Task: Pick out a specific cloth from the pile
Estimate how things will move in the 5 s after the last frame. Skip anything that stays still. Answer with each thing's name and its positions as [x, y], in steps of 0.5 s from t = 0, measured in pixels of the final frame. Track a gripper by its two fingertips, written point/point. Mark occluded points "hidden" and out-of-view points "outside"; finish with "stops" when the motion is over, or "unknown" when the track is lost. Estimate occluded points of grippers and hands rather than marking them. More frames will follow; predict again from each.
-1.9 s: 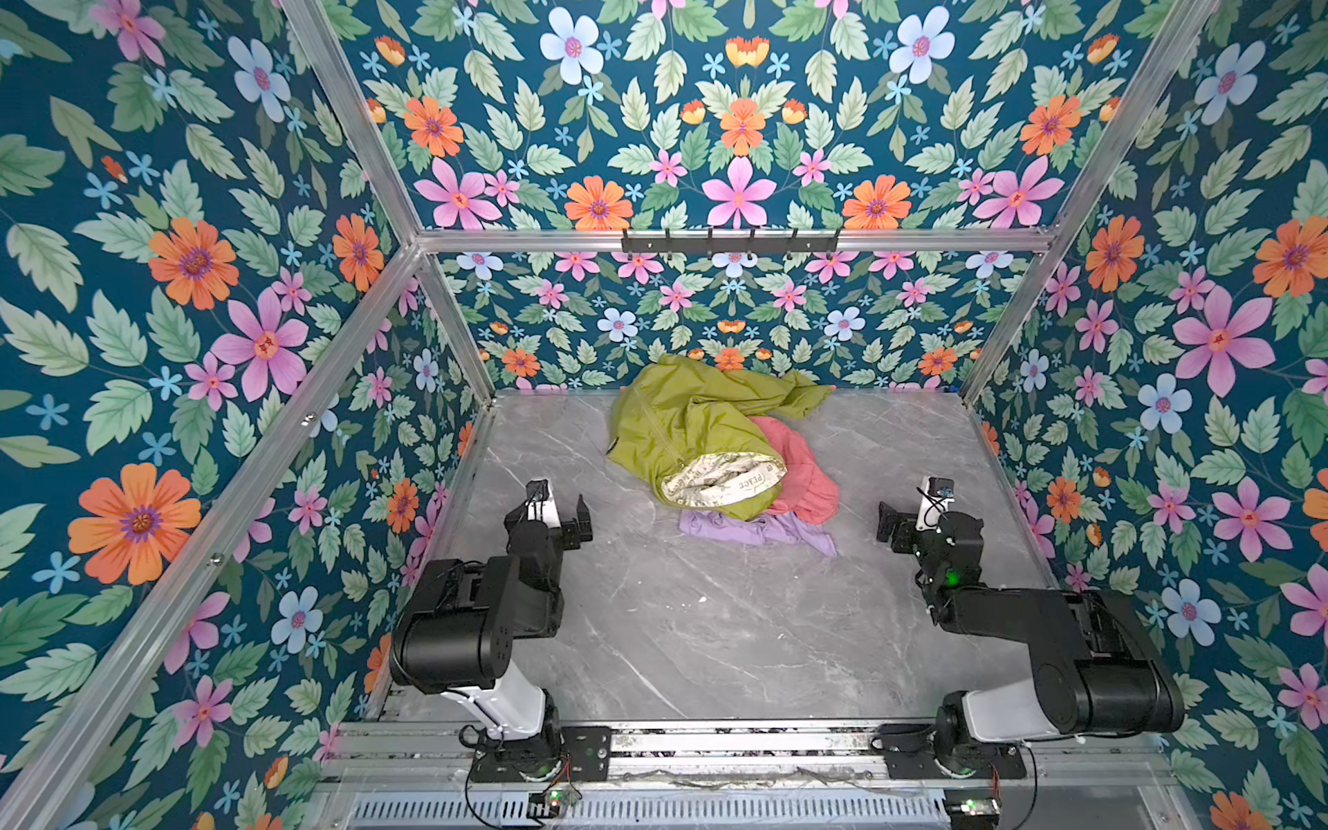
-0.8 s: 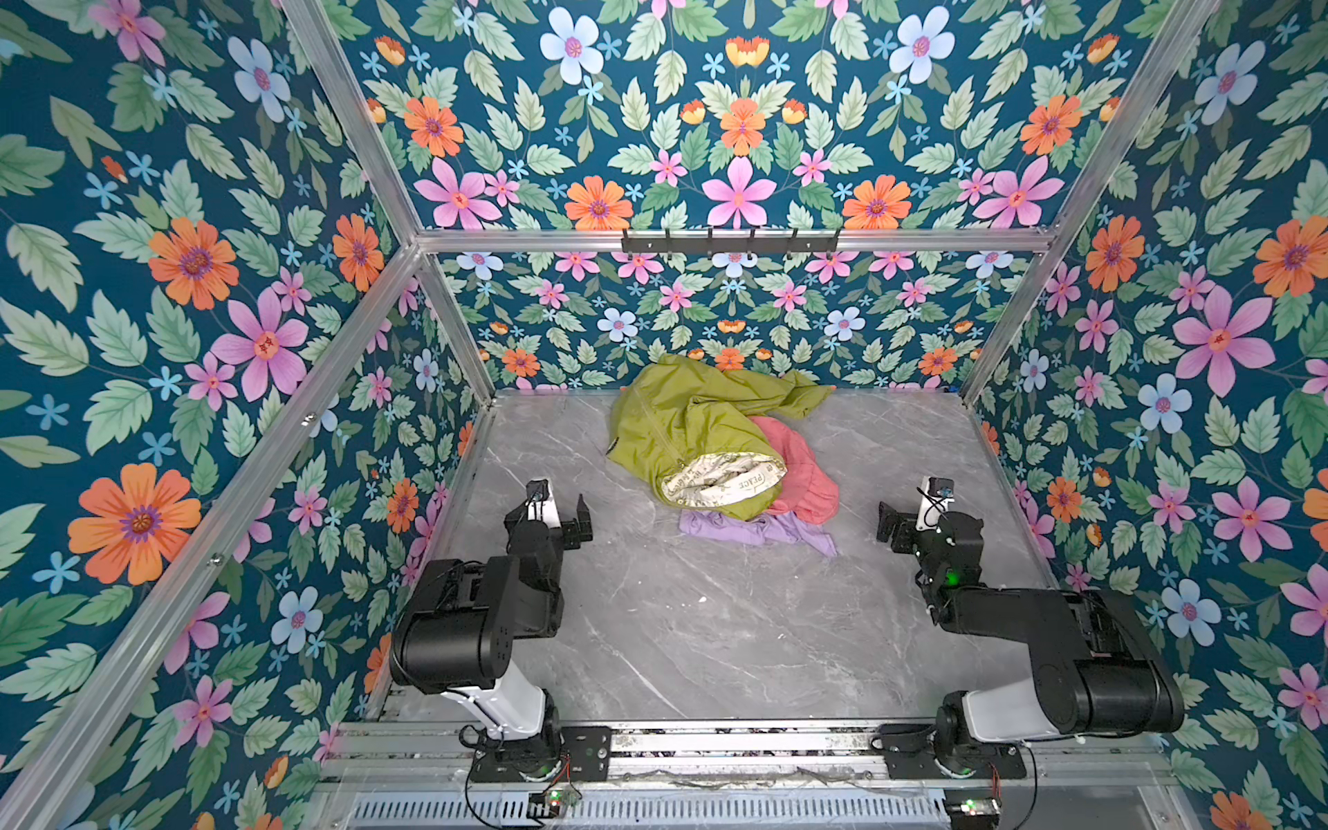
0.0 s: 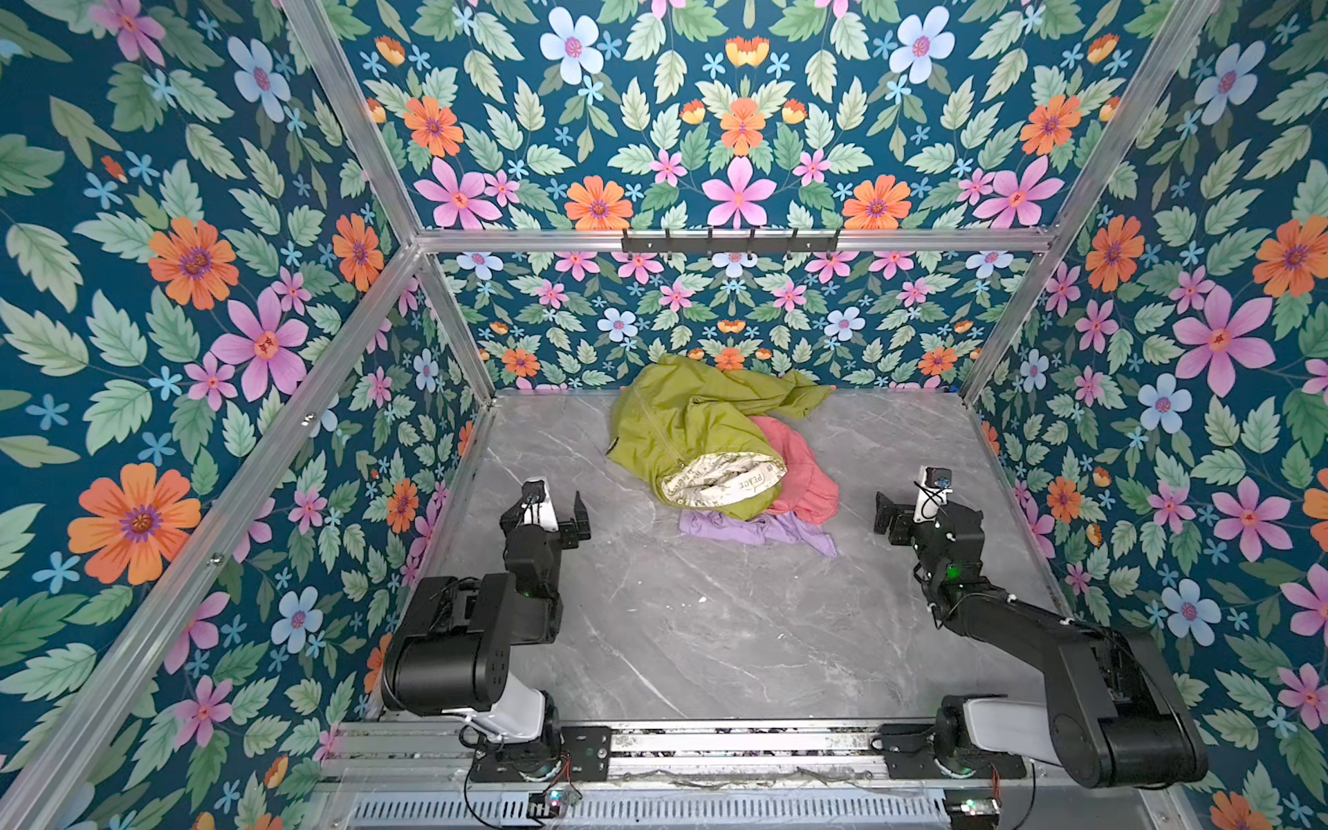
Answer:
robot's left gripper: [524, 500]/[575, 494] [525, 459]/[576, 451] [572, 460]/[618, 451] [629, 467]/[669, 462] [643, 468]/[682, 463] [644, 470]/[684, 464] [641, 464]/[682, 458] stops
robot's right gripper: [879, 496]/[929, 497] [872, 473]/[922, 478] [847, 472]/[890, 484] [826, 474]/[859, 488] [817, 476]/[840, 492] [807, 477]/[820, 486] [800, 469]/[807, 474] [797, 466]/[797, 466] [800, 447]/[800, 448] [798, 428]/[799, 428] [799, 403]/[799, 403]

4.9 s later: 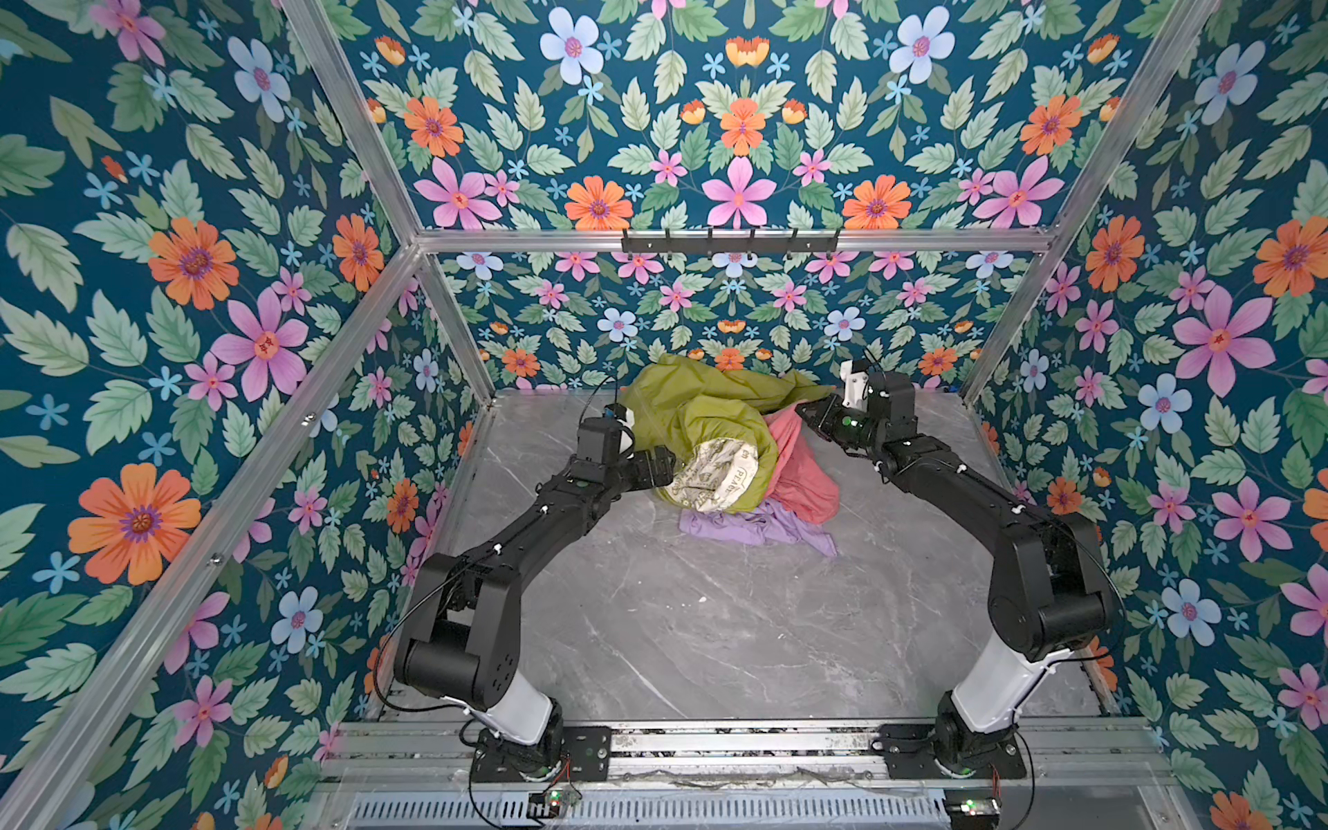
pink cloth: [797, 467] [794, 461] [791, 451] [791, 445] [791, 437] [793, 432] stops
white patterned cloth: [716, 475] [710, 483] [700, 498] [697, 505] stops
robot's left gripper: [633, 463]/[676, 457] [632, 463]/[674, 456] [631, 461]/[674, 455] [631, 458]/[674, 452] [631, 456]/[675, 450] [647, 446]/[690, 445] [724, 417]/[761, 432] [748, 422]/[780, 441] [769, 416]/[796, 431] [782, 418]/[792, 425] [789, 413]/[791, 414]
robot's right gripper: [798, 407]/[799, 407] [798, 390]/[798, 390] [803, 371]/[803, 371] [808, 360]/[808, 360] [815, 341]/[815, 341] [824, 325]/[824, 325] [827, 329]/[827, 329] [826, 339]/[827, 339] [829, 334]/[829, 334] stops

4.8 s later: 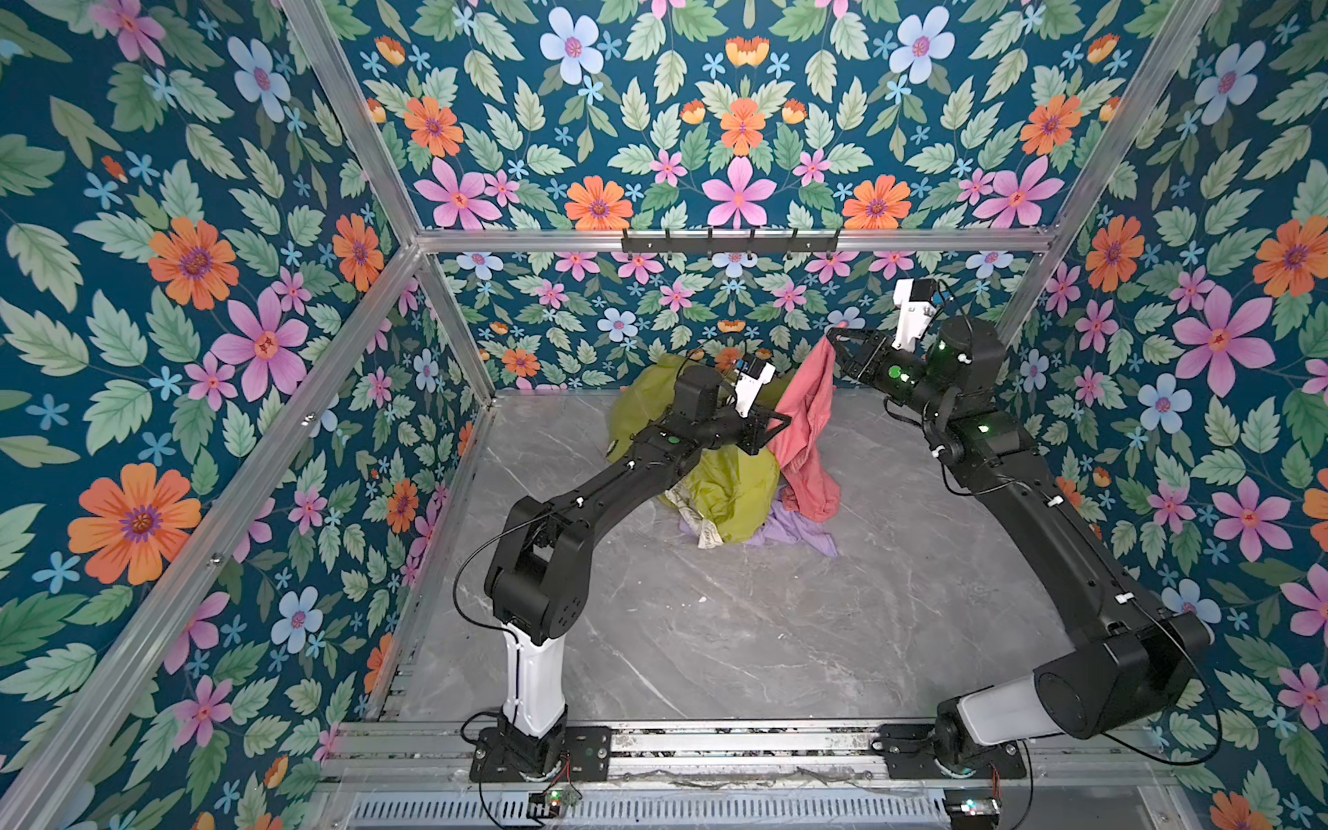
pink cloth: [799, 434] [801, 427] [805, 423] [809, 423] [809, 426] [807, 432] [807, 419] [811, 409] stops
robot's left gripper: [786, 416]/[792, 420] [791, 395]/[792, 396] [803, 371]/[804, 371] [817, 348]/[818, 349] [820, 359]/[820, 360] [820, 363]/[821, 364] [818, 342]/[819, 342] [823, 297]/[824, 298] stops
robot's right gripper: [831, 332]/[831, 332] [837, 330]/[838, 330] [843, 331]/[844, 331] [852, 334]/[852, 334] [885, 352]/[886, 352] [862, 380]/[872, 386] [866, 398]/[898, 404] [847, 444]/[884, 427] [809, 445]/[846, 418] [784, 456]/[818, 431] [790, 448]/[806, 437]

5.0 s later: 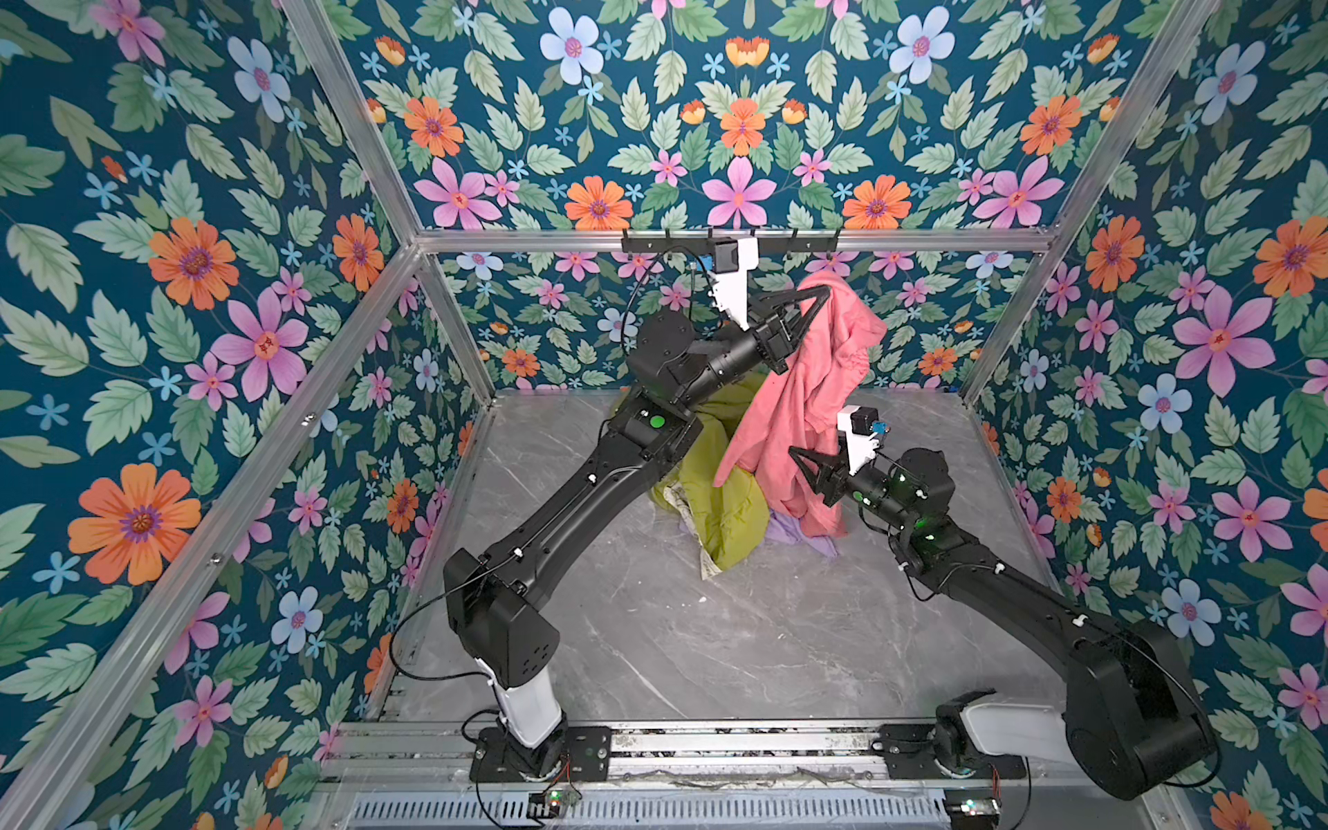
pink cloth: [807, 405] [805, 405] [809, 409] [818, 416] [817, 425] [813, 434] [803, 466] [786, 513] [774, 554] [757, 583] [751, 607]
robot's left gripper: [824, 290]/[825, 290] [812, 287]/[813, 288] [802, 280]/[803, 280] [791, 284]/[792, 285] [772, 291]/[773, 292] [751, 319]/[752, 319] [729, 357]/[730, 358] [696, 412]/[697, 412] [681, 469]/[682, 470] [661, 532]/[662, 532] [648, 571]/[649, 571]
robot's right gripper: [790, 448]/[806, 437] [808, 438]/[812, 435] [822, 431]/[822, 430] [835, 427]/[836, 426] [844, 427]/[845, 427] [847, 433]/[847, 432] [849, 449]/[849, 448] [808, 506]/[809, 505] [802, 537]/[802, 536] [785, 559]/[786, 559] [771, 588]/[771, 587]

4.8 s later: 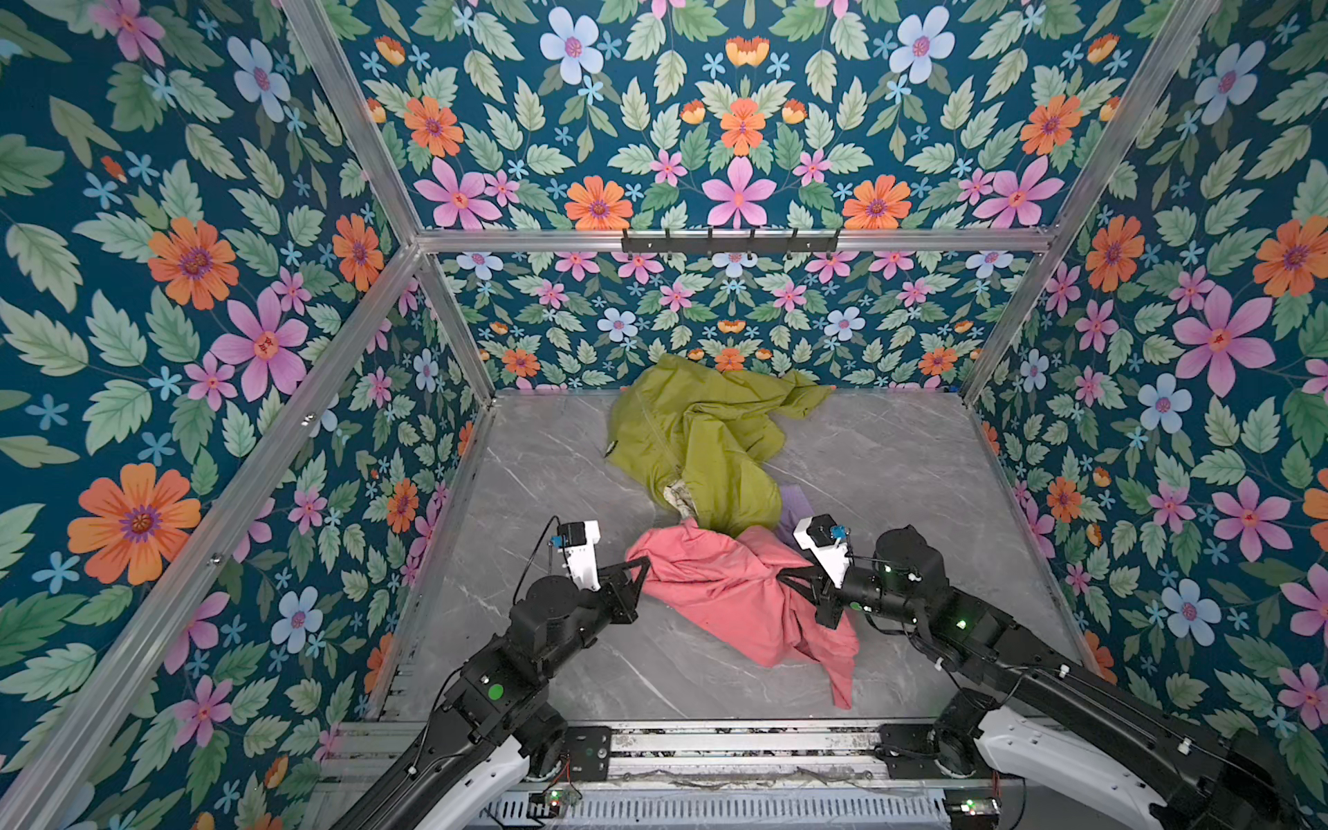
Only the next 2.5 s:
pink cloth: [749, 598] [754, 622] [753, 631] stops
robot's left gripper: [649, 562]/[650, 562] [640, 587]/[641, 587] [639, 618]/[640, 617] [629, 624]/[649, 616] [604, 609]/[645, 594] [571, 532]/[626, 530]
robot's right gripper: [775, 574]/[775, 573] [788, 604]/[788, 604] [790, 619]/[791, 619] [780, 631]/[794, 623] [785, 615]/[815, 595] [821, 546]/[869, 531]

